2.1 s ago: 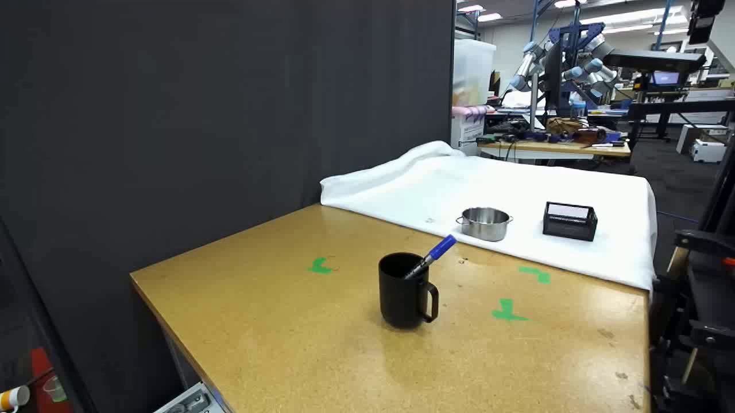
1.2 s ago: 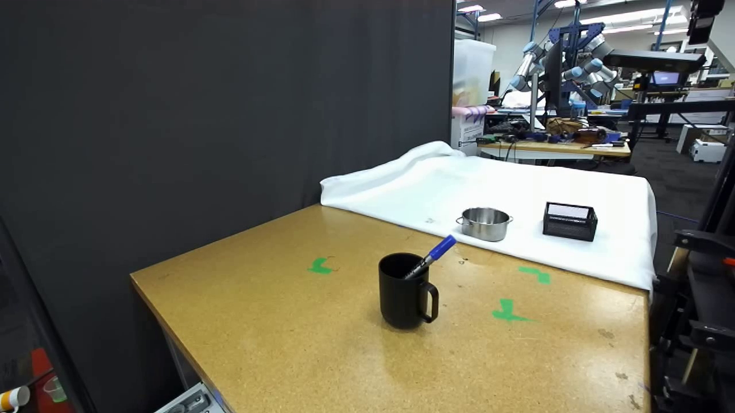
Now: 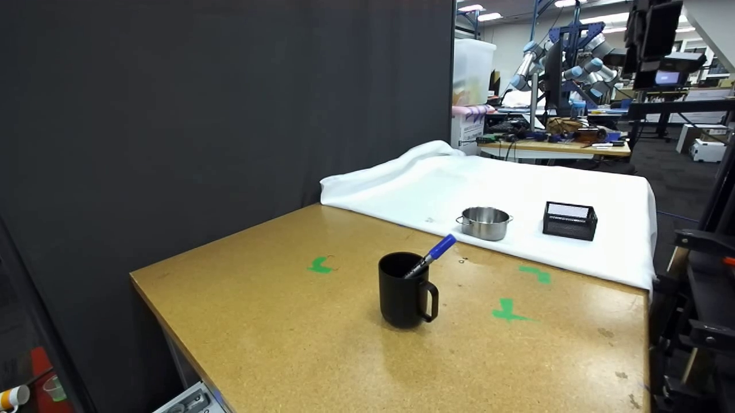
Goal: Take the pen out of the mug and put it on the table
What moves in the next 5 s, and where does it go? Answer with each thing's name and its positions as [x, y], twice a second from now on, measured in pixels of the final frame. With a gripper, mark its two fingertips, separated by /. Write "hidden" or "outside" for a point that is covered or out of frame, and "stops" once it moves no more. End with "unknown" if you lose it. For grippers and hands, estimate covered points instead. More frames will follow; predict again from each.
gripper: [628, 73]/[640, 87] [627, 73]/[641, 88] [589, 109]/[634, 132] [533, 135]/[592, 163] [511, 145]/[572, 172] [506, 148]/[567, 177] [474, 183]/[522, 215] [444, 208]/[473, 241] [426, 238]/[448, 269] [420, 251]/[429, 266] [421, 255]/[424, 261]

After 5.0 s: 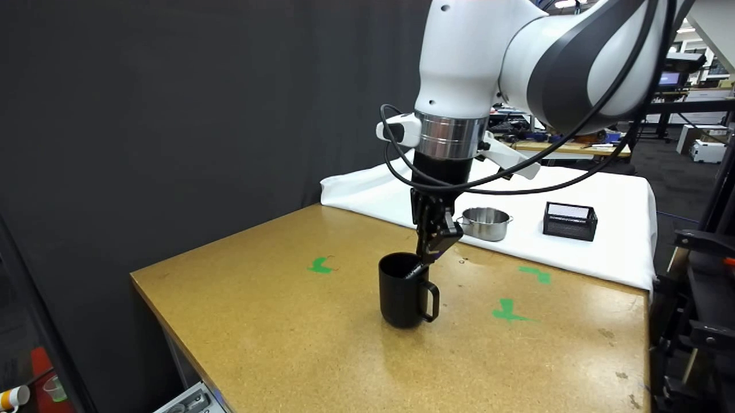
blue-capped marker pen: [417, 267] [411, 248] [416, 272] [419, 271] [419, 271] [419, 271] [419, 271] [412, 273] [405, 275] [400, 275] [391, 251]
black mug: [407, 290] [407, 290] [407, 290] [407, 290] [407, 290] [407, 290] [407, 290] [394, 304] [381, 317] [376, 322] [369, 318]
gripper: [421, 255]/[424, 261] [409, 228]/[412, 234] [428, 165]/[431, 170] [467, 180]/[481, 198] [465, 201]/[498, 236] [444, 222]/[474, 259] [431, 251]/[451, 279] [429, 256]/[438, 268] [428, 256]/[433, 264] [425, 252]/[430, 260] [416, 241]/[421, 249]

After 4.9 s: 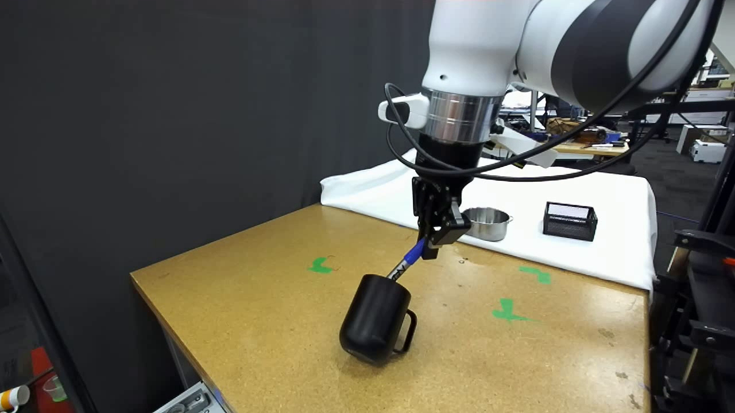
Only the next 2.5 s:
blue-capped marker pen: [397, 271] [378, 203] [415, 205] [425, 243] [436, 280] [443, 305]
black mug: [377, 320] [349, 312] stops
gripper: [421, 249]/[426, 256] [406, 177]/[409, 184] [442, 184]/[445, 190] [467, 227]/[470, 234] [472, 272]/[477, 281] [477, 282]/[494, 310]

